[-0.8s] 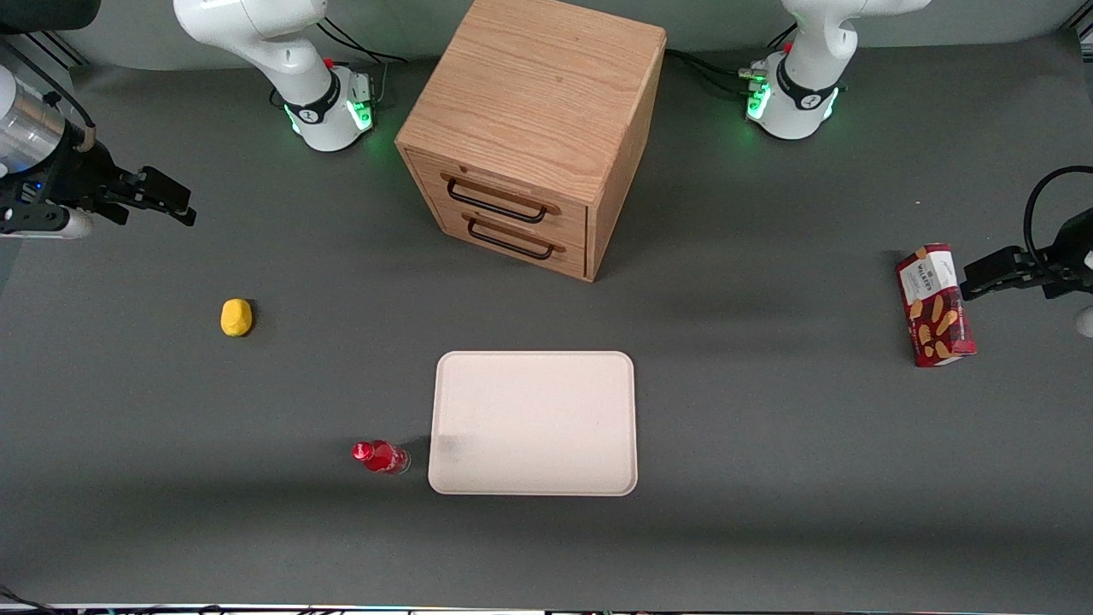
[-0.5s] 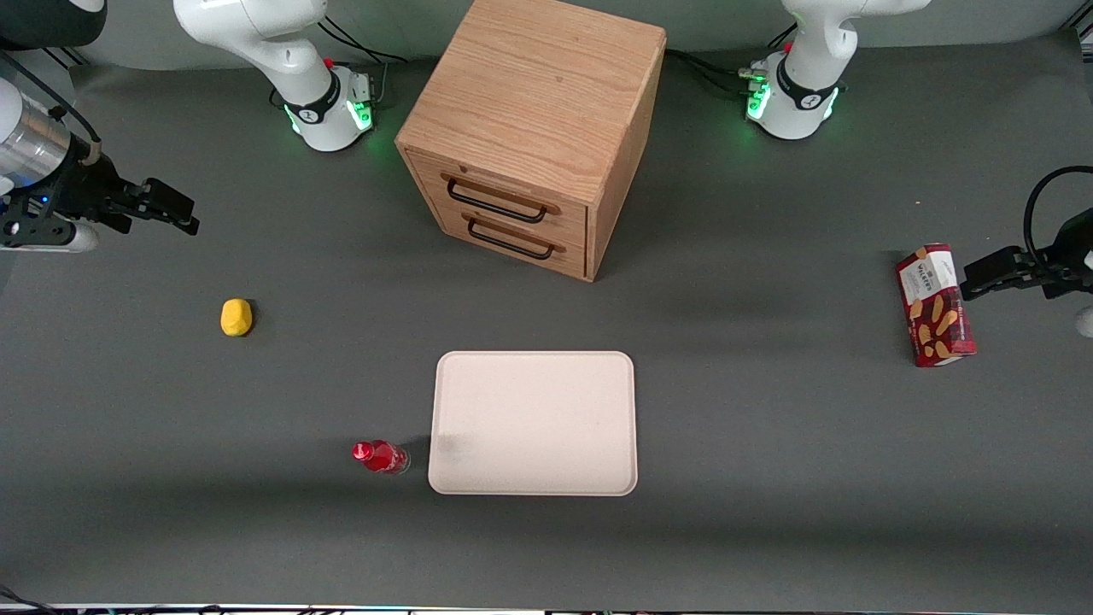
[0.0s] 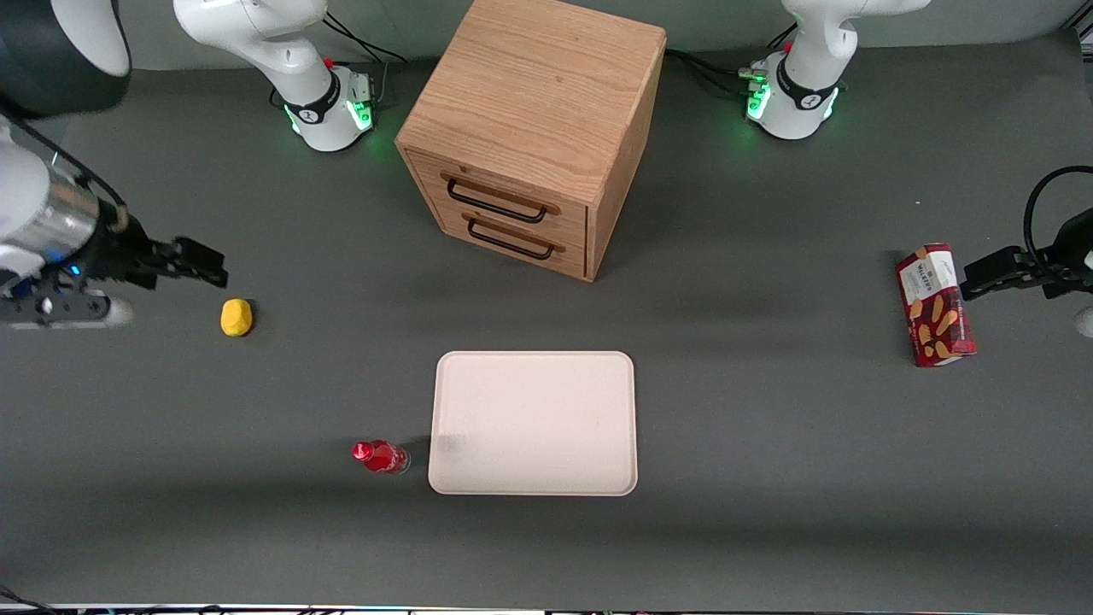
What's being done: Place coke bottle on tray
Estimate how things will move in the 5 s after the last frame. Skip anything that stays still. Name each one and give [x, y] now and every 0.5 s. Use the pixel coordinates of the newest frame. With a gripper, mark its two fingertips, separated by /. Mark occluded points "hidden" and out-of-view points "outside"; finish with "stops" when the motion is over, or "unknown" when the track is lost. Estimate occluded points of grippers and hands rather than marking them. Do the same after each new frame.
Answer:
red coke bottle: [381, 456] [381, 456] [381, 456] [381, 456] [381, 456] [381, 457] [382, 458] [362, 446] [341, 411] [367, 403] [423, 440]
gripper: [160, 284]/[224, 282] [235, 373]/[298, 367] [282, 432]/[340, 426] [322, 459]/[376, 453] [341, 460]/[392, 454] [347, 458]/[393, 453] [360, 457]/[379, 455] [341, 451]/[362, 448] [310, 404]/[333, 400] [323, 388]/[347, 382] [401, 442]/[423, 436]

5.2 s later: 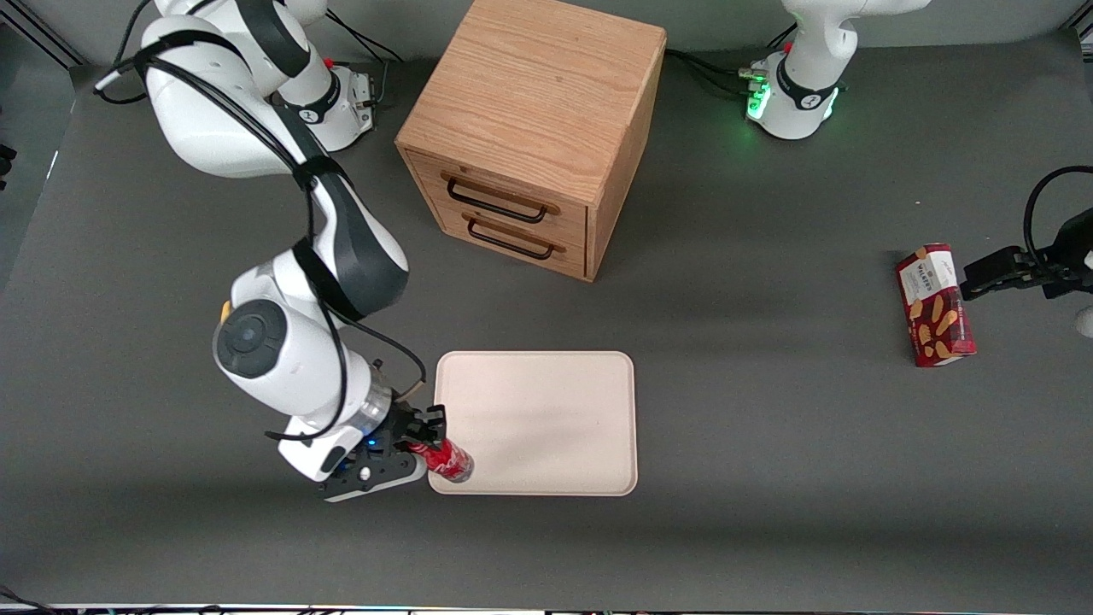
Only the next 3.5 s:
gripper: [417, 451]/[438, 445] [427, 452]/[447, 447] [427, 447]/[446, 442] [426, 446]/[450, 439] [412, 448]/[461, 434] [380, 449]/[435, 436] [248, 389]/[308, 388] [133, 281]/[192, 289]

